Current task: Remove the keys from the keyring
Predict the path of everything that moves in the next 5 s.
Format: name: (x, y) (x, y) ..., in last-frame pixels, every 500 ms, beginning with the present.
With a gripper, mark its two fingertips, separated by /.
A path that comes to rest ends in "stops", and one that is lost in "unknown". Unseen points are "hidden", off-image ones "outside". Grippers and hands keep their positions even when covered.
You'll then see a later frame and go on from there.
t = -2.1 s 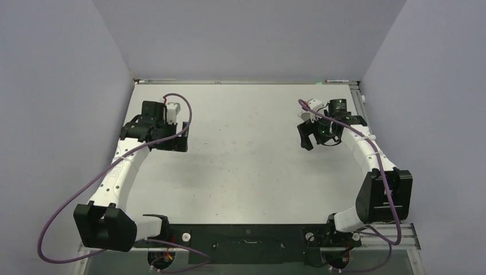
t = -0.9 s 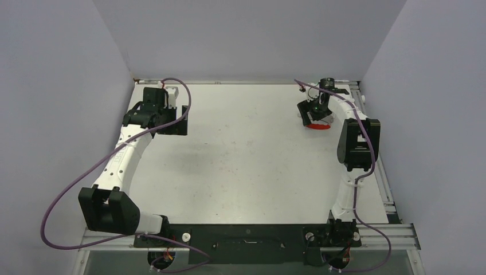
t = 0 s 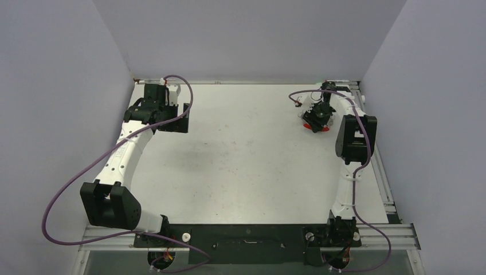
large metal keyring with red handle: (316, 121) (296, 140) (266, 156) (252, 163) (252, 163) (252, 163) (250, 163) (240, 146) (228, 115) (224, 111) (223, 122)
key with blue tag: hidden (308, 130) (278, 145) (264, 152) (264, 152) (264, 152) (263, 153) (251, 141) (230, 119) (225, 127) (224, 143)
robot's left gripper: (164, 127)/(187, 129) (171, 127)/(193, 129) (169, 133)/(191, 133) (170, 130)/(192, 131) (171, 130)/(191, 131) (168, 130)/(187, 129) (167, 130)/(187, 129) (174, 133)/(191, 131) (178, 119)/(194, 122) (189, 114)/(203, 124) (215, 119)/(226, 134)
robot's right gripper: (313, 132)/(316, 126) (289, 149)/(291, 143) (247, 169)/(250, 162) (254, 144)/(258, 138) (249, 153)/(249, 143) (246, 152)/(243, 144) (243, 151)/(242, 150) (237, 135)/(237, 133) (229, 111)/(229, 108) (222, 108)/(222, 105) (218, 109)/(218, 106)

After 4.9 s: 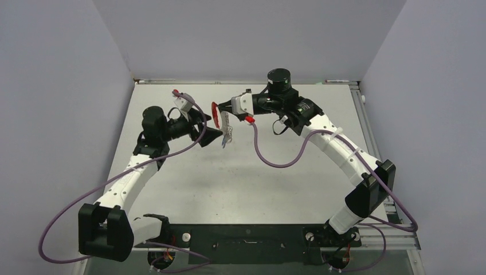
large metal keyring with red handle: (222, 122) (229, 122) (224, 123) (220, 124) (216, 120) (213, 111) (225, 126) (233, 132) (236, 128) (236, 107) (236, 81)
key with blue tag: (224, 144) (224, 141) (221, 141) (221, 144) (223, 148) hidden (227, 147) (230, 151) (236, 146) (238, 125) (236, 99)
robot's left gripper: (211, 117)/(223, 131) (217, 116)/(226, 131) (203, 107)/(216, 121) (213, 108)/(224, 122) (220, 111)/(223, 116) (205, 96)/(210, 101) (217, 108)/(220, 115) (224, 114)/(225, 121) (224, 110)/(227, 123) (213, 98)/(225, 123) (198, 95)/(218, 113)
robot's right gripper: (218, 109)/(218, 106) (221, 110)/(221, 107) (221, 113)/(221, 110) (218, 117)/(217, 114) (220, 116)/(219, 112) (239, 128)/(242, 100) (231, 114)/(238, 97) (227, 126)/(231, 115) (230, 124)/(232, 121) (239, 101)/(241, 99) (240, 77)/(242, 75)

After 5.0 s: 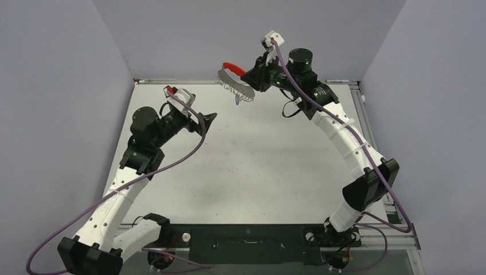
large metal keyring with red handle: (236, 81) (228, 74) (221, 68) (220, 68) (223, 74) (237, 99) (218, 113) (237, 119) (241, 126) stops
key with blue tag: (237, 100) (230, 96) (223, 96) (224, 98) hidden hidden hidden hidden hidden hidden hidden
robot's left gripper: (195, 95)/(216, 113) (212, 93)/(225, 106) (214, 86)/(226, 98) (218, 80)/(227, 90) (224, 84)/(227, 88) (227, 104)/(230, 108) (230, 98)/(233, 102) (236, 106)/(238, 110) (241, 111)/(243, 114) (242, 111)/(245, 112) (242, 108)/(245, 109)
robot's right gripper: (241, 77)/(243, 76) (233, 68)/(235, 66) (232, 65)/(233, 63) (231, 65)/(232, 63) (232, 64)/(233, 62) (247, 93)/(248, 92) (255, 102)/(261, 100) (257, 107)/(262, 97) (246, 119)/(248, 109) (244, 123)/(247, 110) (244, 118)/(247, 108)

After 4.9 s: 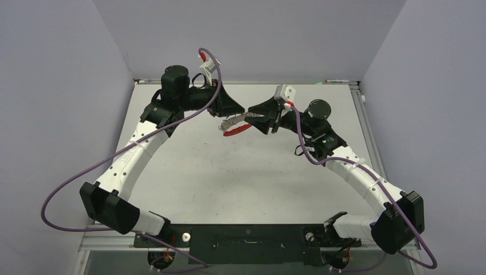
large metal keyring with red handle: (238, 125) (238, 123) (236, 122) (236, 123) (237, 124) (242, 131) (245, 137) stops
robot's left gripper: (242, 108)/(245, 109) (243, 106)/(246, 106) (245, 104)/(247, 104) (244, 103)/(247, 104) (235, 101)/(239, 104) (221, 106)/(227, 117) (237, 123)/(240, 142) (244, 123)/(247, 135) (241, 127)/(242, 128) (241, 125)/(241, 127) (238, 123)/(239, 124)
robot's right gripper: (244, 118)/(248, 109) (241, 118)/(245, 108) (241, 111)/(243, 106) (241, 109)/(242, 106) (242, 110)/(243, 107) (244, 119)/(245, 116) (245, 128)/(245, 125) (244, 126)/(244, 123) (249, 124)/(249, 121) (250, 126)/(250, 122) (252, 130)/(253, 121)

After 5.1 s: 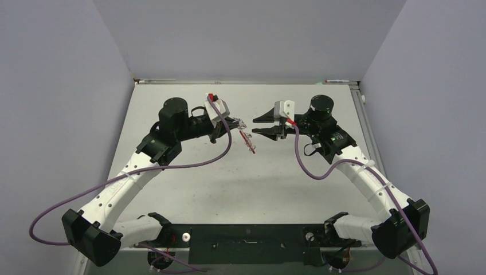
large metal keyring with red handle: (247, 138) (245, 136) (244, 136) (242, 136) (241, 128) (241, 124) (242, 125) (244, 127) (247, 128) (249, 130) (243, 132)
robot's right gripper: (252, 130)/(253, 120) (246, 120)/(248, 112) (245, 127)/(245, 118) (241, 126)/(241, 123) (244, 117)/(244, 114) (244, 112)/(245, 110) (245, 111)/(245, 109) (248, 114)/(248, 112) (250, 118)/(250, 115) (250, 124)/(249, 121) (257, 119)/(258, 103)

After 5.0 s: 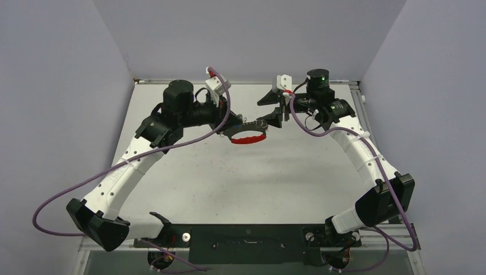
large metal keyring with red handle: (244, 132) (235, 125) (230, 132) (235, 124) (241, 128) (239, 130) (238, 127) (240, 134) (239, 129) stops
robot's left gripper: (241, 120)/(242, 121) (234, 117)/(235, 117) (230, 121)/(230, 120) (233, 117)/(233, 115) (236, 119)/(236, 118) (240, 122)/(240, 121) stops
robot's right gripper: (256, 120)/(257, 104) (263, 114)/(269, 97) (253, 136)/(255, 128) (246, 123)/(249, 116) (244, 120)/(247, 111) (239, 124)/(242, 115) (240, 124)/(242, 119) (240, 125)/(242, 118) (243, 129)/(246, 119) (243, 123)/(245, 115) (240, 122)/(242, 117)

